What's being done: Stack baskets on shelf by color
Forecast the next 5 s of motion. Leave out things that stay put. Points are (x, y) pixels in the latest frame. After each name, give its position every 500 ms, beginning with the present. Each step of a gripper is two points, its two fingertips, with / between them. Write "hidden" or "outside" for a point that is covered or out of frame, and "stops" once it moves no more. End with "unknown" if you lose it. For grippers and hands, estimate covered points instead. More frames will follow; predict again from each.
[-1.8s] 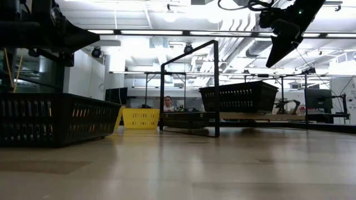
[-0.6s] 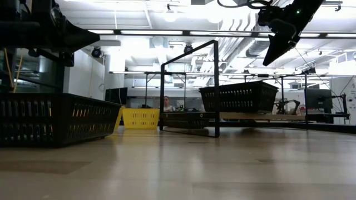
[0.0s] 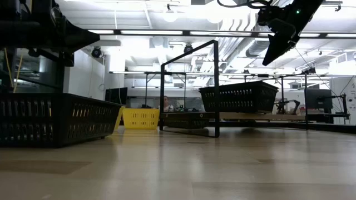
black plastic basket: (239, 98) (239, 98) (239, 98) (239, 98) (239, 98) (239, 98) (239, 98) (235, 97) (234, 97) (231, 97) (228, 97)
robot's right gripper: (264, 65)/(264, 65) (264, 65)/(264, 65) (262, 63)/(262, 63) (269, 86)/(269, 86) (275, 89)/(275, 89) (277, 98)/(277, 98) (275, 96)/(275, 96) (262, 88)/(262, 88) (256, 91)/(256, 91) (236, 93)/(236, 93) (262, 101)/(262, 101)

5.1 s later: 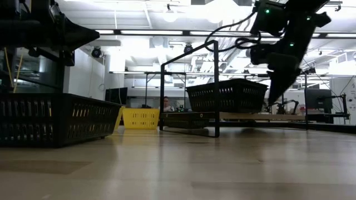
black plastic basket: (228, 97) (220, 97) (217, 97) stops
robot's right gripper: (270, 104)/(270, 104) (262, 95)/(262, 95) (266, 95)/(266, 95) (233, 65)/(233, 65) (214, 82)/(216, 83) (213, 86)/(219, 90) (208, 86)/(215, 90) (195, 97)/(203, 98) (198, 111)/(206, 112) (198, 111)/(204, 112) (198, 116)/(204, 117)

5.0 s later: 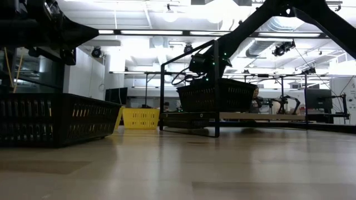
black plastic basket: (186, 119) (185, 118) (198, 72) (230, 50) (228, 64) (221, 70) (222, 69) (221, 75) (221, 85) stops
robot's right gripper: (198, 116)/(204, 117) (198, 114)/(199, 114) (210, 61)/(210, 61) (243, 46)/(243, 46) (239, 60)/(239, 60) (235, 68)/(235, 68) (236, 66)/(236, 66) (236, 67)/(237, 67) (229, 59)/(234, 65) (236, 58)/(238, 61) (232, 65)/(232, 66)

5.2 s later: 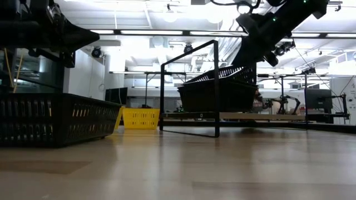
black plastic basket: (220, 85) (218, 91) stops
robot's right gripper: (231, 67)/(231, 67) (225, 63)/(225, 63) (225, 71)/(225, 71) (257, 87)/(257, 87) (255, 85)/(255, 85) (283, 69)/(283, 69) outside outside outside outside outside

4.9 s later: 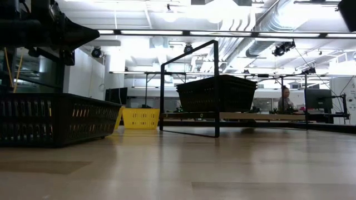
yellow plastic basket: hidden (318, 48) (280, 68) (263, 86) (262, 95) (261, 101) (261, 101) (261, 101) (261, 101) (260, 101) (257, 101)
robot's right gripper: outside (287, 32)/(287, 32) (246, 47)/(246, 47) (243, 75)/(243, 75) (233, 80)/(233, 80) (235, 88)/(233, 88) (244, 75)/(239, 76) (300, 62)/(300, 62) (300, 88)/(300, 88) (280, 89)/(280, 89) (277, 91)/(277, 91)

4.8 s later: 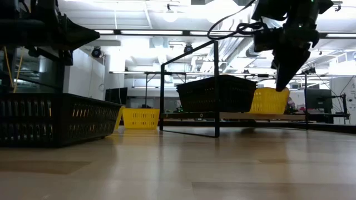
robot's left gripper: (100, 35)/(100, 35) (100, 35)/(100, 35) (100, 35)/(100, 35) (100, 36)/(100, 36) (99, 33)/(99, 33) (99, 33)/(100, 31) (110, 54)/(114, 49) (79, 87)/(89, 85) (74, 98)/(85, 98) (69, 108)/(80, 110) (71, 113)/(79, 115)
robot's right gripper: (278, 91)/(278, 91) (271, 89)/(271, 89) (286, 90)/(286, 90) (266, 65)/(266, 65) (249, 34)/(249, 34) (248, 29)/(248, 29) (248, 29)/(248, 29) (248, 33)/(248, 33) (250, 41)/(250, 41) stops

